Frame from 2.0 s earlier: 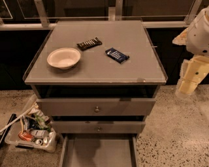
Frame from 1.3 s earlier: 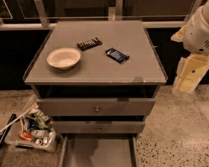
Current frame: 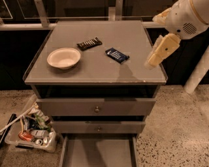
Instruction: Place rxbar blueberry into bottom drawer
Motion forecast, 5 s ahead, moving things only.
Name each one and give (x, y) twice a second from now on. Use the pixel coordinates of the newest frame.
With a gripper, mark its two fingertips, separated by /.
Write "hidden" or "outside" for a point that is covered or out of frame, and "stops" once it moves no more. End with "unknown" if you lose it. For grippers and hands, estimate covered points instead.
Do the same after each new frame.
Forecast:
robot gripper with yellow fingers: (148, 67)/(153, 20) (143, 67)/(149, 21) (132, 68)/(139, 25) (125, 67)/(132, 31) (117, 67)/(126, 36) (112, 66)/(122, 40) (113, 65)/(124, 40) (113, 65)/(124, 42) (110, 66)/(122, 44) (109, 65)/(120, 47) (110, 63)/(117, 50)

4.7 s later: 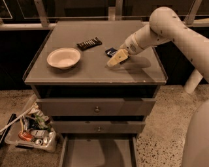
blue RXBAR blueberry bar: (117, 55) (116, 57) (115, 58) (115, 58) (115, 58) (119, 59) (124, 61) (128, 63) (132, 64) (139, 80) (145, 96)
robot gripper with yellow fingers: (109, 65)/(119, 48) (110, 62)/(116, 51) (111, 60)/(114, 54) (111, 60)/(114, 54) (112, 60)/(114, 55) (116, 61)/(118, 55) (122, 59)/(123, 55) (128, 57)/(128, 54) (132, 59)/(132, 56) (139, 75)/(138, 72) (145, 92)/(145, 89)

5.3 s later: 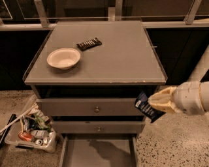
blue RXBAR blueberry bar: (150, 107) (145, 122) (141, 129) (136, 129) (127, 133) (123, 135) (118, 137) (116, 138) (112, 141) (107, 144) (102, 148)
robot gripper with yellow fingers: (149, 102)/(149, 99) (144, 118)/(144, 115) (140, 125)/(140, 122) (135, 125)/(135, 122) (127, 129)/(127, 126) (122, 132)/(122, 130) (119, 134)/(119, 132) (116, 136)/(116, 133) (112, 138)/(112, 136) (107, 142)/(107, 140) (102, 145)/(103, 143)

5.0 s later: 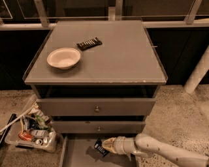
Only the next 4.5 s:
blue RXBAR blueberry bar: (102, 148) (106, 146) (107, 145) (104, 149) (101, 153) (100, 156) stops
robot gripper with yellow fingers: (102, 145)/(103, 143) (106, 144)/(106, 141) (107, 143)/(107, 141) (104, 146)/(104, 144) (101, 151)/(101, 149) (100, 154)/(100, 152) stops

